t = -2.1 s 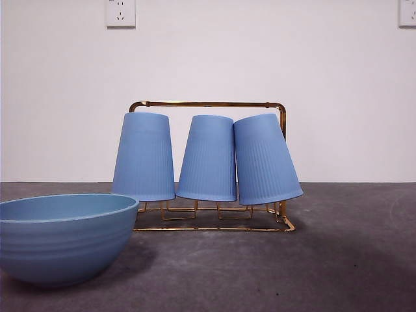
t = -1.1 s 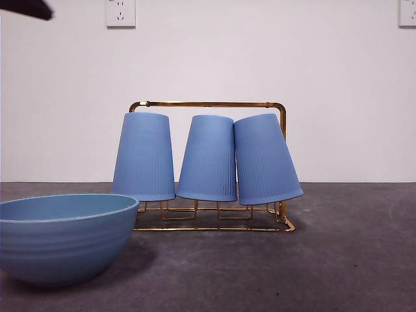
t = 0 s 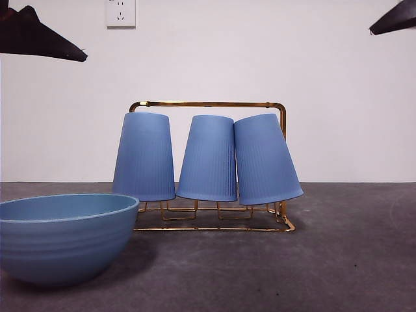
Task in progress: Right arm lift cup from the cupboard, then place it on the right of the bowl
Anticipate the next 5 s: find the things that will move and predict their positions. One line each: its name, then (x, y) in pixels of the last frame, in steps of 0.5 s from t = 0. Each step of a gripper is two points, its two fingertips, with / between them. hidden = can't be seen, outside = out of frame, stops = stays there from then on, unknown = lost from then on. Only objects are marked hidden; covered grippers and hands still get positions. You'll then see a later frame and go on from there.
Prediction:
blue ribbed cup: (266, 160) (266, 160) (266, 160) (266, 160) (266, 160) (264, 138) (267, 93) (294, 78) (268, 95) (216, 118) (171, 116)
left gripper: (114, 0)/(86, 58) (114, 0)/(85, 61) (113, 0)/(84, 62) (113, 0)/(84, 62) (113, 0)/(84, 62) (114, 0)/(83, 65) (120, 10)/(87, 79) (131, 54)/(95, 122) (152, 52)/(122, 135) (172, 29)/(150, 129) (179, 34)/(162, 107)
right gripper: (341, 0)/(370, 31) (314, 1)/(354, 57) (268, 52)/(320, 87) (241, 105)/(291, 112) (237, 128)/(280, 126) (243, 119)/(278, 113) (252, 69)/(291, 69) (284, 46)/(329, 53) (270, 53)/(308, 89) (231, 70)/(258, 130) (190, 72)/(215, 137)

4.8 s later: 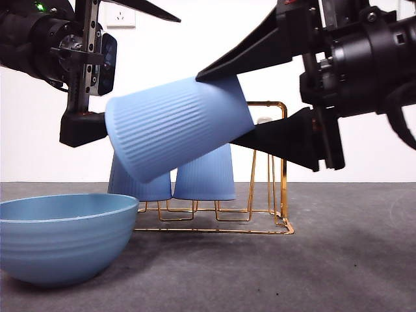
blue ribbed cup: (177, 126) (161, 99) (164, 102) (161, 123) (182, 183) (195, 202) (202, 208) stops
left gripper: (181, 21)/(160, 123) (175, 57)/(167, 78) (181, 65)/(173, 82) (195, 99)/(184, 112) (218, 174)/(203, 172) (230, 198)/(212, 191) (267, 157)/(206, 161) (190, 29)/(128, 53) outside outside outside
right gripper: (196, 79)/(222, 140) (180, 61)/(204, 132) (215, 72)/(251, 152) (299, 47)/(345, 122) outside outside outside outside outside outside outside

